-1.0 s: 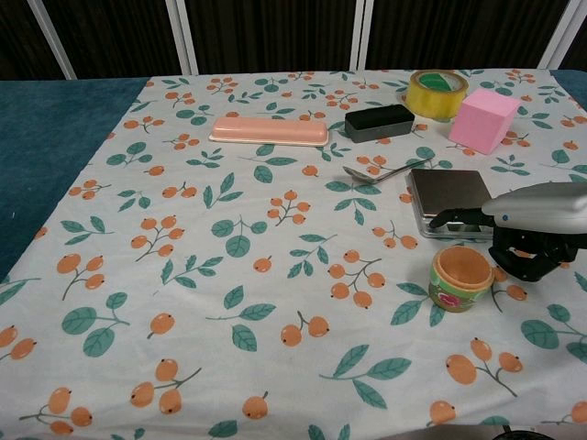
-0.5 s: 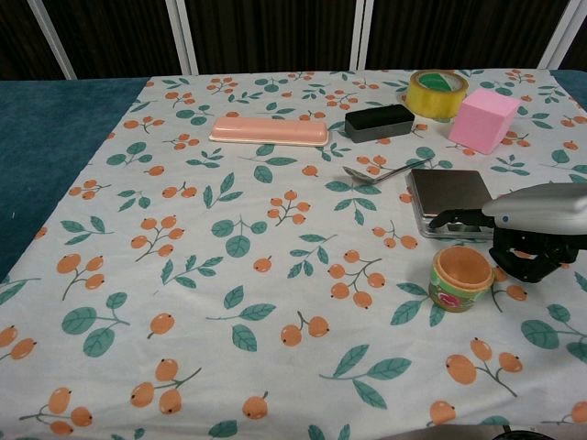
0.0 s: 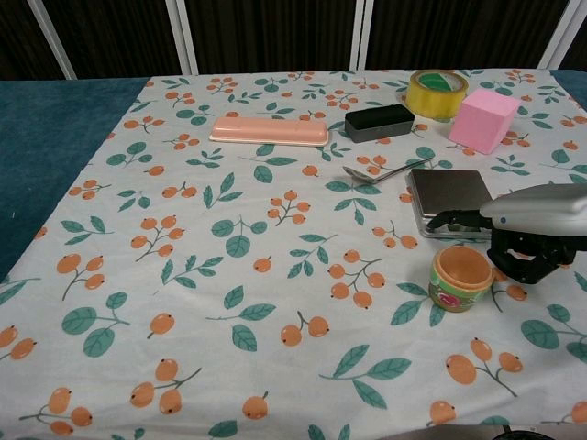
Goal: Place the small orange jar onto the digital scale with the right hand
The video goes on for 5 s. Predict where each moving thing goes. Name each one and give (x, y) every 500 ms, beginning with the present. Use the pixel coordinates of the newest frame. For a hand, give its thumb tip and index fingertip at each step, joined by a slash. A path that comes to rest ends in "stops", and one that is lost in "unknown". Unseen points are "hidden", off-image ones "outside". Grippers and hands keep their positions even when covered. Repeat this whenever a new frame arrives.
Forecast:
small orange jar with green label: (460, 279) (460, 279) (460, 279) (460, 279) (460, 279) (460, 279) (458, 281) (462, 243) (482, 199) (487, 183) (473, 177)
silver and black robot hand: (490, 252)/(428, 227) (489, 254)/(427, 230) (486, 246)/(427, 222) (490, 234)/(431, 194) (496, 257)/(429, 163) (488, 293)/(416, 195) (467, 298)/(405, 223) (461, 260)/(411, 200) (479, 209)/(438, 161) (483, 190)/(449, 149) (470, 186)/(436, 138)

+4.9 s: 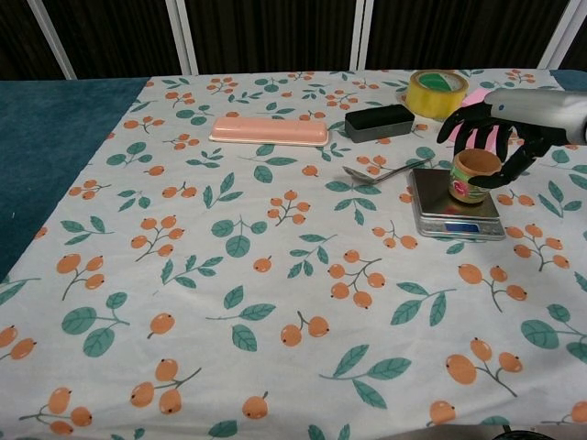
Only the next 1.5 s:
silver and black robot hand: (470, 181)/(438, 141) (470, 204)/(427, 126) (487, 159)/(453, 65) outside

